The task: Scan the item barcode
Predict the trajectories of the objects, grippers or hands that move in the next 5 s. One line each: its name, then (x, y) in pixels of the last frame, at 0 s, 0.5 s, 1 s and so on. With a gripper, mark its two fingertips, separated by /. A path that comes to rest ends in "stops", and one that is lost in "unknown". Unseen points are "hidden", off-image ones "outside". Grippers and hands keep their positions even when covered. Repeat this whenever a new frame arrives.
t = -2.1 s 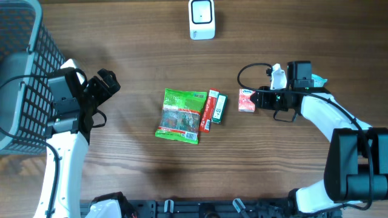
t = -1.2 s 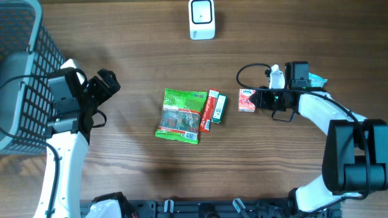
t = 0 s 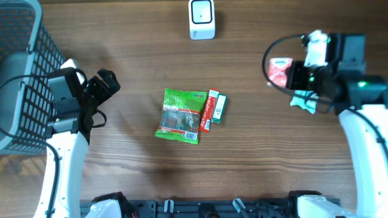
small red tissue pack: (279, 72) hidden hidden hidden hidden hidden (295, 89) (303, 133) stops
robot's right gripper: (287, 71)/(288, 71) (270, 11)/(271, 11) (214, 1)/(214, 1) (206, 6)/(207, 6) (206, 5)/(207, 5) (262, 42)/(263, 41) (300, 84)/(301, 84) (284, 84)/(312, 89) (224, 83)/(249, 88) (208, 103)/(228, 107) (214, 103)/(229, 108)

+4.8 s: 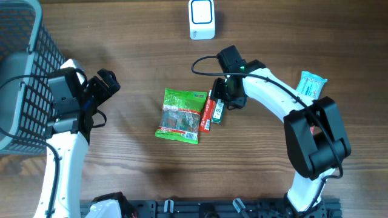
small green and white box: (219, 109) (234, 107) (243, 106) (241, 106) (243, 106) (246, 110) (246, 110) (230, 104) (221, 99) (218, 95) (219, 95)
robot's right gripper: (213, 98)/(229, 103) (232, 100)/(244, 103) (235, 104)/(252, 109) (230, 111)/(247, 115) (238, 113)/(246, 114) (240, 116)/(251, 117) (242, 118)/(246, 118) (225, 113)/(228, 112) (219, 106)/(220, 107) stops

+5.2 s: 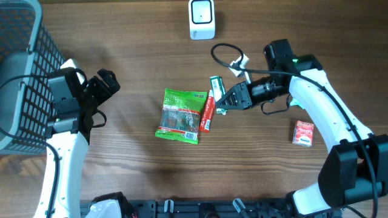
small green and white box: (219, 95) (244, 65) hidden hidden (209, 4) (208, 5) hidden (276, 96) (271, 96) stops
robot's right gripper: (218, 105)/(220, 105) (246, 80)/(251, 78) (247, 6)/(252, 2) (211, 12)/(213, 8) (214, 9)/(216, 5) (217, 11)/(219, 8) (264, 31)/(269, 28) (281, 91)/(312, 93) (229, 88)/(254, 89) (239, 86)/(239, 86) (267, 91)/(268, 92)

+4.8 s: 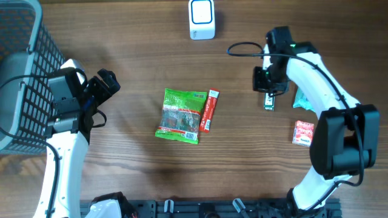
small green and white box: (270, 96) (270, 96) (270, 96) (270, 96) (275, 97) (285, 99) stops
robot's right gripper: (259, 89)/(259, 89) (270, 93)/(271, 93) (271, 98)/(272, 98) (263, 94)/(266, 94) (271, 99)/(274, 100) (210, 93)/(231, 95) (203, 101)/(215, 104) (208, 104)/(217, 106) (211, 102)/(219, 105) (220, 101)/(226, 103) (208, 100)/(216, 103)

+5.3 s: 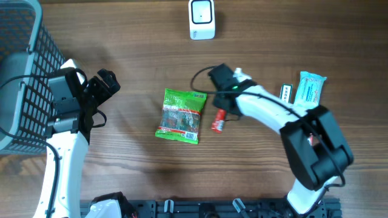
long red stick packet: (222, 112) (254, 116) hidden hidden hidden hidden (245, 108) (241, 111) stops
robot's right gripper: (229, 102)/(231, 103) (246, 116)/(260, 119) (234, 123)/(236, 123) (231, 130)/(235, 129) (229, 101)/(232, 100) (251, 104)/(262, 96) (239, 121)/(248, 116) (242, 114)/(252, 109) (248, 121)/(255, 118) stops

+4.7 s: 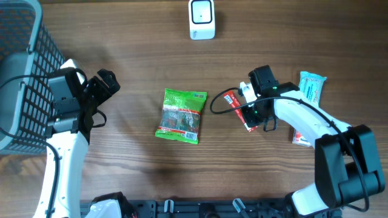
long red stick packet: (240, 111) (239, 112) (239, 112) (238, 112) (238, 113) (238, 113) (241, 108) (244, 93) (244, 66) (237, 40) (231, 14)
robot's right gripper: (247, 120)/(254, 117) (247, 122)/(254, 119) (249, 121)/(250, 121) (246, 125)/(254, 122) (245, 126)/(253, 123) (244, 127)/(252, 124) (249, 123)/(249, 123) (248, 112)/(248, 112) (248, 86)/(248, 86) (242, 65)/(242, 64) (235, 13)/(235, 13)

